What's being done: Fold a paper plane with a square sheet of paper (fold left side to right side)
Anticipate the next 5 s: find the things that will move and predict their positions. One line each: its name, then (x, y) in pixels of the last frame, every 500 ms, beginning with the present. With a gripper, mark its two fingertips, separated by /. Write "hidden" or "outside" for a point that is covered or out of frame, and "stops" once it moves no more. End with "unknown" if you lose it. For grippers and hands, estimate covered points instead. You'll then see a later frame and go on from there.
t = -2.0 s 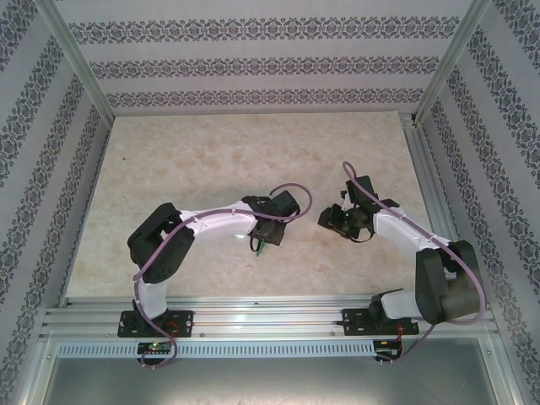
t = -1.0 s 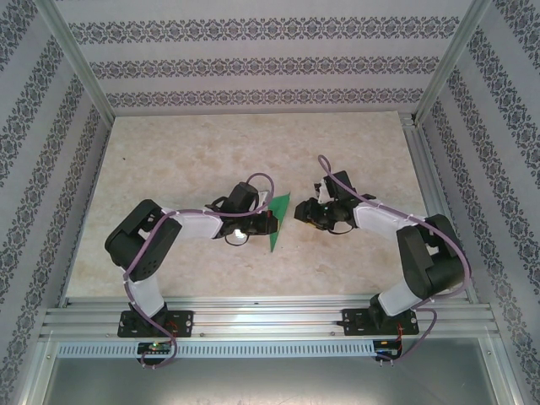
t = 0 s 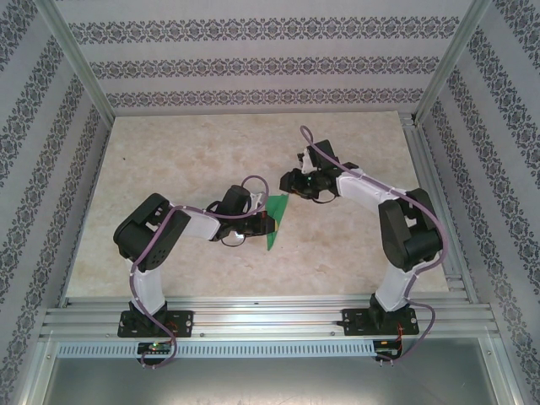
robot's left gripper: (276, 228)/(277, 228) (275, 230)/(276, 230) (274, 230)/(277, 229) (270, 226)/(276, 225) (269, 225)/(275, 225) (270, 221)/(278, 221) (281, 209)/(296, 213) (281, 216)/(297, 228) (277, 215)/(285, 223) (284, 221)/(285, 221) (283, 208)/(283, 208)
robot's right gripper: (280, 189)/(288, 193) (262, 194)/(270, 196) (263, 199)/(271, 201) (265, 198)/(273, 200) (265, 197)/(273, 199) (291, 167)/(302, 171) (322, 198)/(335, 202) (348, 211)/(361, 218) (348, 212)/(362, 220) (344, 212)/(353, 217) (329, 213)/(335, 217)

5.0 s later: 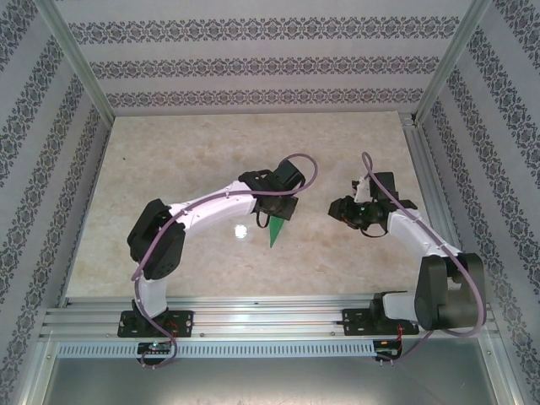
green paper sheet: (277, 213) (269, 220) (269, 219) (267, 219) (265, 219) (264, 220) (265, 218) (265, 219) (266, 220) (273, 221) (279, 224)
robot's left gripper: (282, 209)/(283, 209) (271, 221)/(271, 221) (269, 215)/(270, 215) (267, 215)/(267, 215) (267, 215)/(267, 215) (265, 217)/(265, 217) (266, 212)/(267, 212) (265, 213)/(266, 213) (265, 213)/(265, 213) (271, 216)/(272, 216) (279, 218)/(279, 218)
robot's right gripper: (328, 213)/(335, 217) (299, 217)/(301, 218) (287, 211)/(289, 213) (277, 206)/(278, 206) (273, 208)/(273, 208) (272, 208)/(272, 208) (267, 205)/(268, 206) (268, 208)/(273, 211) (264, 211)/(264, 211) (278, 208)/(278, 208) (285, 213)/(285, 213)

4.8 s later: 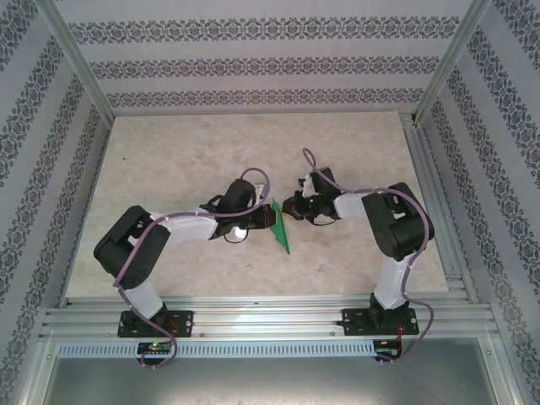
green paper sheet: (277, 224) (282, 224) (285, 227) (288, 229) (289, 228) (287, 226) stops
robot's left gripper: (275, 219)/(276, 218) (282, 221)/(282, 221) (289, 222)/(290, 222) (291, 228)/(291, 228) (291, 226)/(292, 226) (288, 223)/(288, 223) (283, 223)/(283, 223) stops
robot's right gripper: (281, 211)/(281, 211) (285, 213)/(285, 213) (290, 212)/(290, 213) (298, 209)/(303, 212) (303, 223)/(309, 227) (299, 226)/(305, 229) (289, 240)/(293, 242) (281, 242)/(283, 244) (277, 244)/(279, 245) (277, 245)/(279, 247) (280, 250)/(282, 251)

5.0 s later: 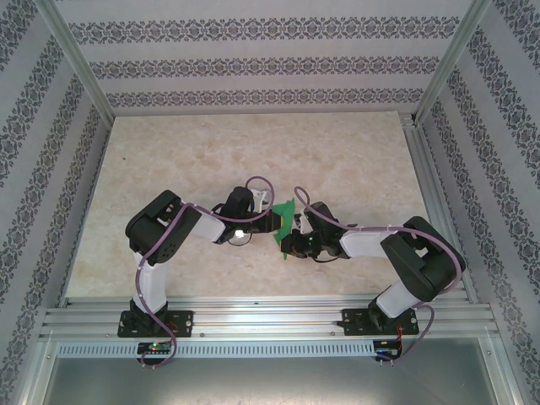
robot's left gripper: (282, 223)/(283, 223) (282, 223)/(283, 223) (282, 222)/(282, 222) (282, 222)/(282, 222) (273, 215)/(277, 215) (278, 211)/(278, 211) (288, 221)/(288, 221) (285, 223)/(285, 223) stops
robot's right gripper: (280, 251)/(282, 251) (279, 259)/(281, 259) (290, 237)/(292, 238) (281, 240)/(282, 240) (280, 241)/(281, 242) (280, 241)/(281, 242) (280, 242)/(281, 242) (281, 239)/(283, 240) (290, 217)/(290, 217) (285, 222)/(285, 222) (286, 219)/(286, 219)

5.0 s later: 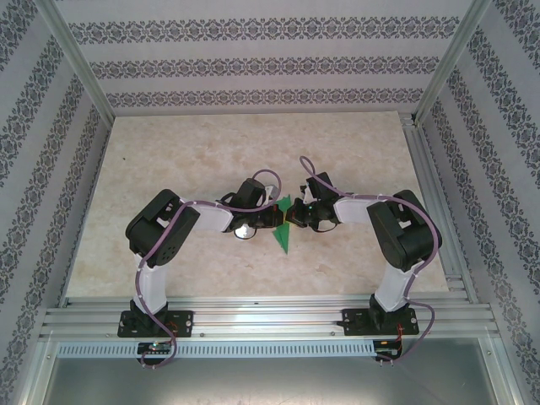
robot's left gripper: (283, 221)/(283, 221) (283, 221)/(283, 221) (283, 221)/(283, 221) (283, 219)/(284, 219) (284, 219)/(284, 219) (282, 220)/(285, 219) (267, 185)/(276, 184) (242, 211)/(251, 207) (244, 210)/(254, 205) (249, 206)/(261, 201) (234, 210)/(248, 204)
robot's right gripper: (286, 219)/(286, 219) (294, 203)/(294, 203) (282, 206)/(282, 206) (282, 195)/(282, 195) (284, 188)/(285, 188) (306, 178)/(311, 180) (299, 218)/(310, 219) (279, 223)/(292, 221) (304, 227)/(309, 227) (302, 218)/(314, 219) (278, 232)/(292, 230)

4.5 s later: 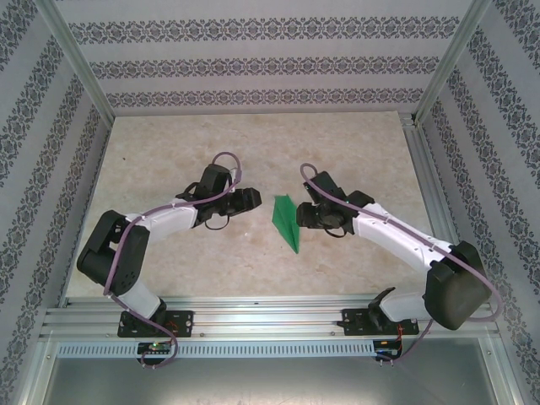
robot's left gripper: (249, 206)/(261, 201) (234, 210)/(248, 204) (231, 213)/(246, 207) stops
robot's right gripper: (301, 218)/(313, 219) (278, 232)/(292, 230) (280, 235)/(295, 232) (279, 232)/(296, 229) (280, 236)/(295, 233) (280, 238)/(294, 236) (286, 233)/(298, 232) (290, 231)/(297, 231) stops

